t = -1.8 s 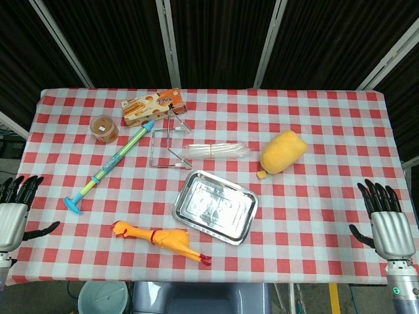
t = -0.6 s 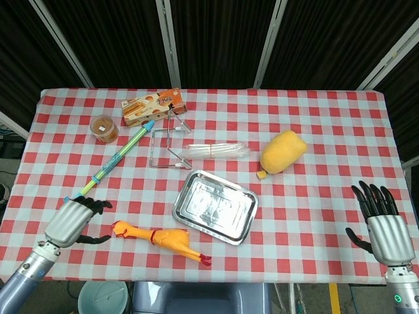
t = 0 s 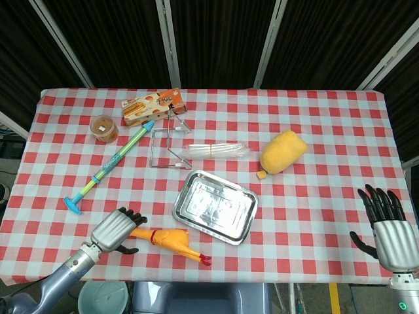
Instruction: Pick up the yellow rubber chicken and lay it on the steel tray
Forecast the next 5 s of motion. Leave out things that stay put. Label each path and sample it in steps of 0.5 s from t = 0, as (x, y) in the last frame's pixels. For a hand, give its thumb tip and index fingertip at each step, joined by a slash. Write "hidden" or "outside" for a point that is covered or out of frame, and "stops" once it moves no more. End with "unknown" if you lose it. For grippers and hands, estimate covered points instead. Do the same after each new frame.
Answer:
yellow rubber chicken: (163, 240) (163, 240) (164, 239) (166, 237) (169, 219) (175, 198) (201, 182) (224, 186) (238, 192) (244, 193) (245, 192)
left robot hand: (138, 250)/(147, 220) (154, 250)/(162, 224) (160, 247)/(165, 225) (164, 244)/(167, 224) (167, 227)/(170, 207) (173, 206)/(177, 185) (198, 191)/(205, 168) (221, 194)/(229, 172) (236, 199)/(245, 178) (241, 203)/(251, 182) (242, 204)/(251, 183)
right robot hand: (350, 232)/(358, 190) (355, 233)/(364, 190) (356, 234)/(366, 191) (354, 233)/(363, 190) (336, 232)/(343, 186) (311, 228)/(315, 180) (279, 217)/(279, 171) (267, 217)/(264, 173) (261, 215)/(260, 172) (260, 209)/(260, 174) (261, 203)/(262, 179)

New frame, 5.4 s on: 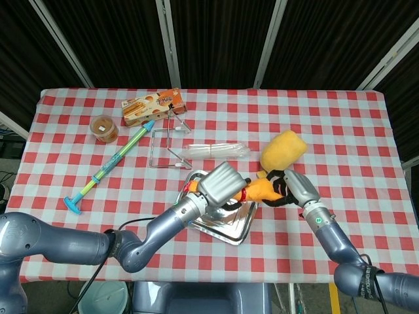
yellow rubber chicken: (245, 191) (246, 189) (246, 187) (244, 191) (244, 194) (246, 194) (248, 193) (249, 192) (249, 192) (247, 196) (237, 201)
left robot hand: (242, 203)/(249, 181) (242, 200)/(249, 177) (243, 194)/(251, 173) (244, 199)/(251, 178) (244, 202)/(251, 181) (245, 202)/(252, 181) (248, 201)/(255, 180) (249, 203)/(256, 183) (249, 204)/(255, 184) (246, 206)/(252, 185) (237, 208)/(243, 188)
right robot hand: (263, 200)/(267, 178) (265, 201)/(270, 179) (272, 204)/(267, 175) (270, 216)/(268, 176) (271, 215)/(269, 170) (269, 211)/(269, 164) (266, 208)/(266, 165) (265, 200)/(264, 174) (266, 200)/(266, 178) (268, 206)/(268, 179) (284, 213)/(281, 167)

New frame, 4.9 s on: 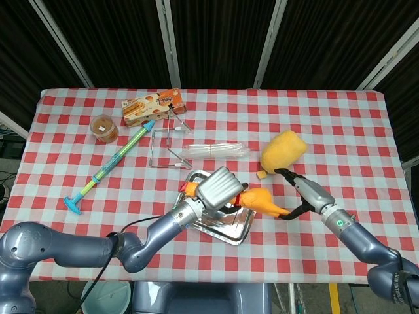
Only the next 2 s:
yellow rubber chicken: (240, 200) (223, 207) (216, 210) stops
left robot hand: (240, 207)/(247, 186) (222, 215)/(227, 194) (213, 217)/(218, 197) (204, 221)/(217, 183) (139, 201)/(138, 156)
right robot hand: (278, 217)/(274, 171) (306, 201)/(308, 154) (312, 195)/(316, 147) (314, 193)/(322, 144) (330, 197)/(341, 148)

